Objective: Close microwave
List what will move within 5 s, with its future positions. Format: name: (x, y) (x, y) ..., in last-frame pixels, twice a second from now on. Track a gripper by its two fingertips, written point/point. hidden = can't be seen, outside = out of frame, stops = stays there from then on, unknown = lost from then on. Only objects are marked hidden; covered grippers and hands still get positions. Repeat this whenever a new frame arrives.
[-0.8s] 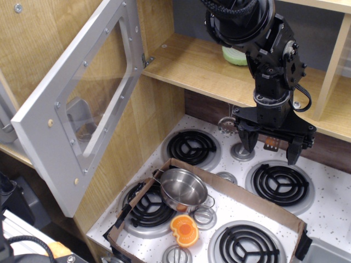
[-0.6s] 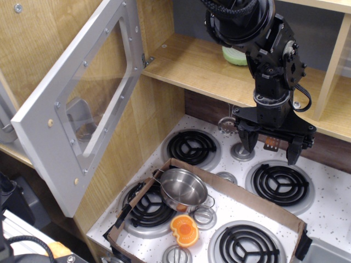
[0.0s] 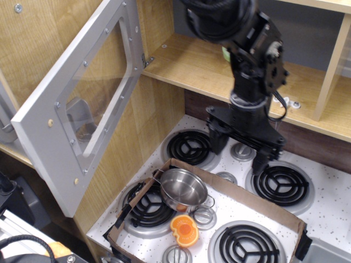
gray microwave door: (86, 103) (86, 103) (86, 103) (86, 103) (86, 103) (86, 103) (112, 106) (173, 102) (217, 76) (237, 57) (238, 56)
black robot gripper: (216, 153)/(256, 174) (162, 117)/(190, 147) (112, 68)/(132, 104) (75, 40)/(80, 75) (46, 56)/(47, 90) (17, 73)/(13, 105) (56, 92)/(53, 124) (135, 96)/(139, 127) (192, 83)/(199, 110) (227, 71)/(234, 94) (237, 67)/(244, 87)

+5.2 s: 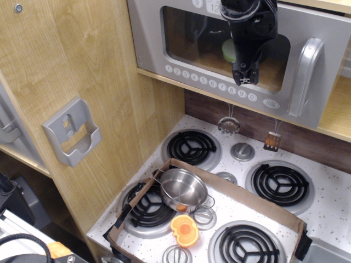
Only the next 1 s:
black robot gripper: (239, 66)/(247, 85) (241, 72)/(249, 86) (247, 76)/(253, 87)

